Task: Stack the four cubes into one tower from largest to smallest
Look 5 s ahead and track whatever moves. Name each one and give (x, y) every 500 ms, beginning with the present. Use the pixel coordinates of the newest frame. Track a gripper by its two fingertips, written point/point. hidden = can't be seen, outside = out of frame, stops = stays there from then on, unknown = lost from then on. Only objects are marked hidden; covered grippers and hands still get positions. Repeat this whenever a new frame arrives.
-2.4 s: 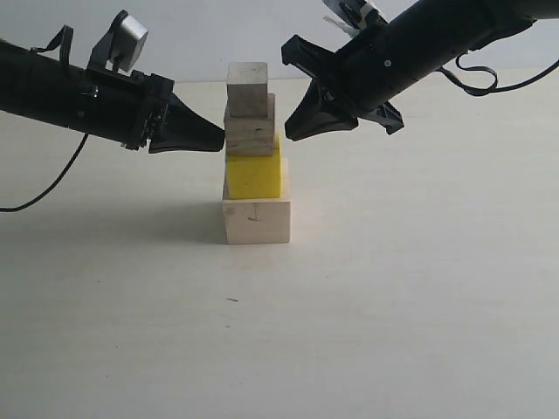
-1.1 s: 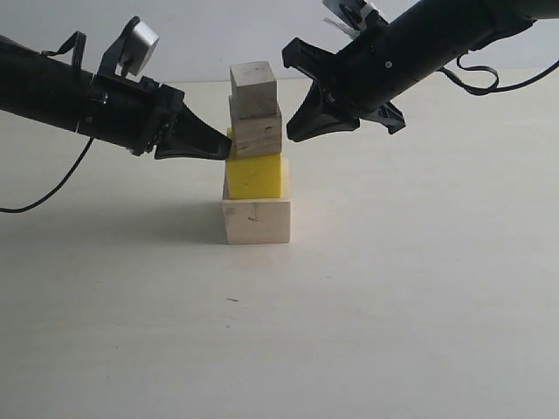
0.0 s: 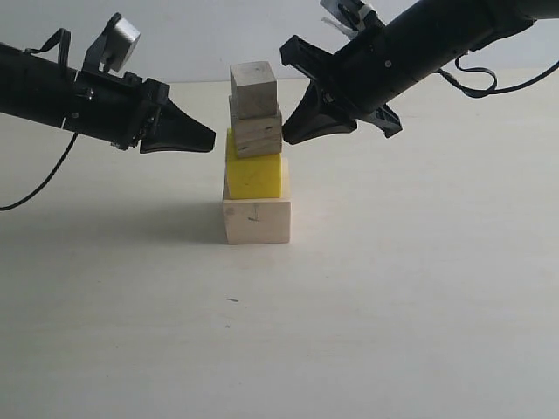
robot's right gripper: (283, 139)/(283, 139) (282, 142)/(283, 142) (282, 143)/(283, 143) (281, 147)/(282, 147) (281, 149)/(281, 149) (281, 151)/(281, 151) (279, 151)/(280, 152) (288, 151)/(289, 151) (281, 140)/(281, 140) (278, 146)/(278, 146) (283, 136)/(283, 136)

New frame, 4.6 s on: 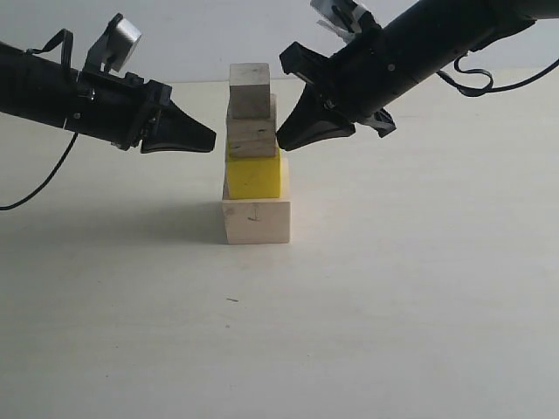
robot's left gripper: (216, 144)/(217, 144) (216, 144)/(217, 144) (216, 144)/(216, 144) (216, 144)/(216, 144) (216, 144)/(216, 144) (198, 126)/(198, 126) (94, 87)/(94, 87) outside outside outside outside
robot's right gripper: (278, 146)/(278, 146) (280, 131)/(280, 132) (277, 121)/(277, 121) (277, 120)/(277, 120) (277, 120)/(277, 120) (325, 78)/(326, 78) outside outside stops

